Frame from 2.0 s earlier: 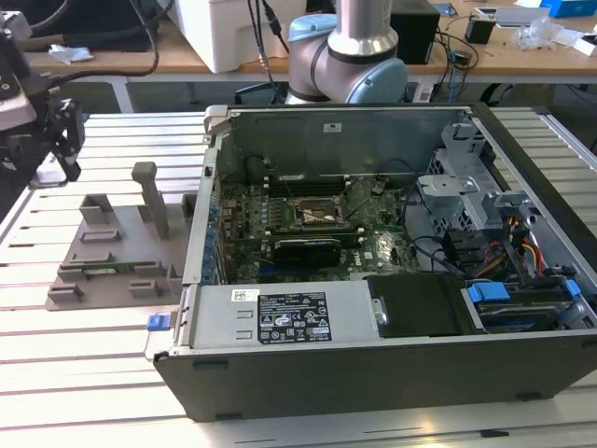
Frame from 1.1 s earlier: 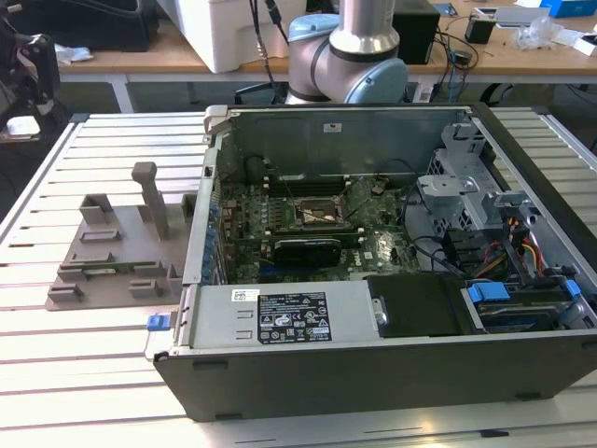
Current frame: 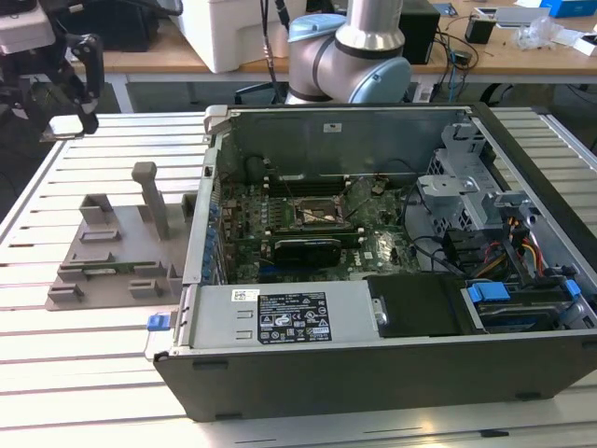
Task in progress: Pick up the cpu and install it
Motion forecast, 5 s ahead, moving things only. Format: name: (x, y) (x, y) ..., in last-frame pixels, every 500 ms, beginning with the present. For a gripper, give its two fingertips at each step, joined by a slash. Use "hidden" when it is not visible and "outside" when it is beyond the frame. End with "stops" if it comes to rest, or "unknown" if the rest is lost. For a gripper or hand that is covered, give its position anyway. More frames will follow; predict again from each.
silver CPU chip: (65, 127) (82, 126) (101, 126) (122, 125) (142, 125) (163, 124) (178, 124) (192, 125) (204, 126) (215, 127) (227, 129)
gripper: (90, 131)/(50, 133) (110, 130)/(71, 133) (130, 130)/(91, 133) (155, 130)/(117, 132) (174, 129)/(135, 132) (186, 129)/(148, 132) (203, 129)/(164, 132) (220, 129)/(183, 132) (234, 131)/(197, 133) (242, 132)/(205, 135) (249, 133)/(212, 136)

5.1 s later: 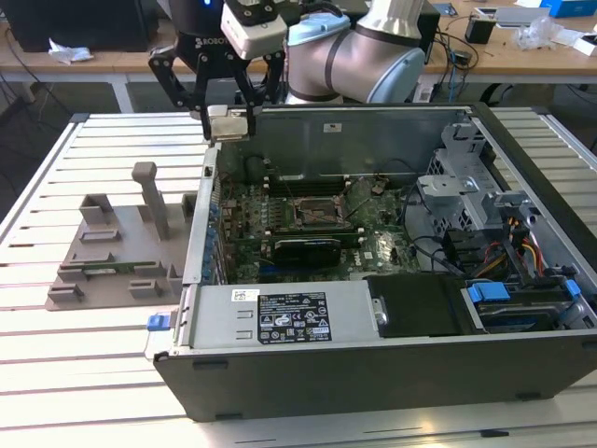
silver CPU chip: (229, 129) (235, 130) (241, 130) (247, 131) (252, 132) (256, 133) (260, 134) (263, 135) (267, 135) (271, 136) (274, 138)
gripper: (251, 133)/(214, 136) (256, 134)/(220, 137) (262, 135)/(225, 138) (266, 136)/(230, 138) (271, 136)/(234, 139) (275, 137)/(239, 140) (279, 138)/(243, 140) (282, 138)/(246, 141) (286, 139)/(250, 142) (289, 140)/(254, 142) (294, 141)/(258, 143)

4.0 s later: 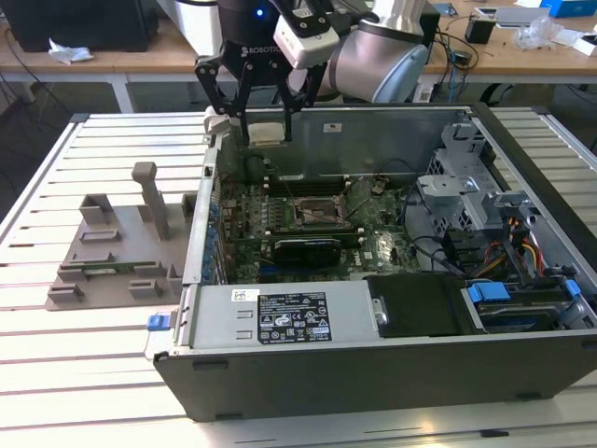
silver CPU chip: (267, 135) (271, 136) (274, 138) (278, 139) (282, 140) (284, 141) (287, 142) (290, 144) (292, 146) (296, 148) (299, 151)
gripper: (286, 139)/(250, 142) (289, 140)/(254, 142) (294, 141)/(258, 143) (297, 142)/(262, 144) (300, 143)/(265, 146) (303, 145)/(268, 148) (305, 146)/(270, 149) (308, 148)/(273, 151) (309, 149)/(275, 152) (311, 152)/(277, 154) (315, 155)/(282, 157)

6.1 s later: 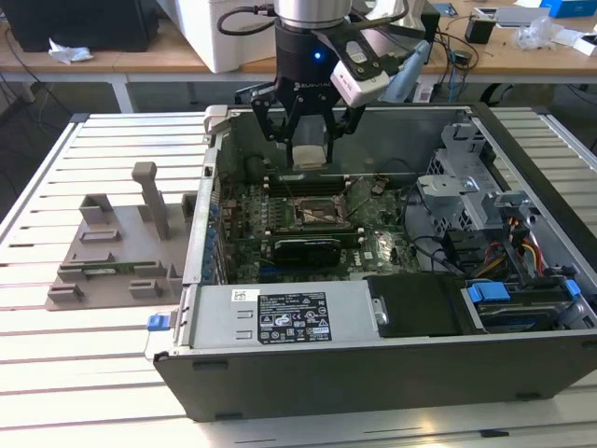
silver CPU chip: (309, 157) (312, 159) (315, 162) (317, 164) (319, 166) (320, 168) (324, 170) (328, 172) stops
gripper: (325, 161)/(292, 164) (328, 163)/(295, 166) (331, 166)/(299, 168) (333, 168)/(301, 171) (334, 170)/(303, 173) (335, 172)/(304, 175) (337, 173)/(308, 175) (342, 175)/(312, 177) stops

